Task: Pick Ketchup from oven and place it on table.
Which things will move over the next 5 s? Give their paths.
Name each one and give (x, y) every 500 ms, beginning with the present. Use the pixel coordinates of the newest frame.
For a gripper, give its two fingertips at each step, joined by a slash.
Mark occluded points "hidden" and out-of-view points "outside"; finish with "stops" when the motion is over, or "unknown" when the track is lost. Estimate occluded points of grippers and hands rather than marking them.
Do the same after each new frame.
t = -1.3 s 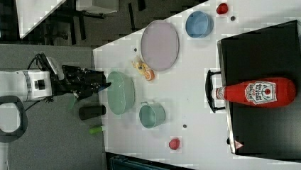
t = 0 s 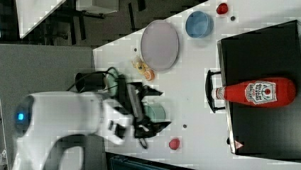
red ketchup bottle: (258, 93) (258, 93) (260, 94) (266, 100) (229, 90) (167, 72) (125, 65) (142, 85) (162, 88) (182, 92) (187, 94)
black robot gripper: (163, 93)/(171, 123) (210, 89)/(216, 120) (248, 86)/(251, 118) (257, 87)/(258, 115) (221, 78)/(226, 102) (160, 64)/(170, 84) (118, 61)/(131, 76) (137, 84)/(147, 95) (157, 88)/(165, 100) (177, 93)/(184, 106) (156, 81)/(166, 96)

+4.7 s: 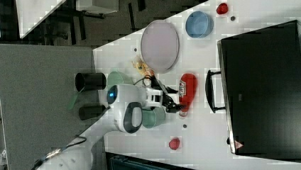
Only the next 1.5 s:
black robot gripper: (178, 92)/(185, 107) (139, 72)/(150, 88) (110, 64)/(123, 82) (96, 73)/(108, 93)

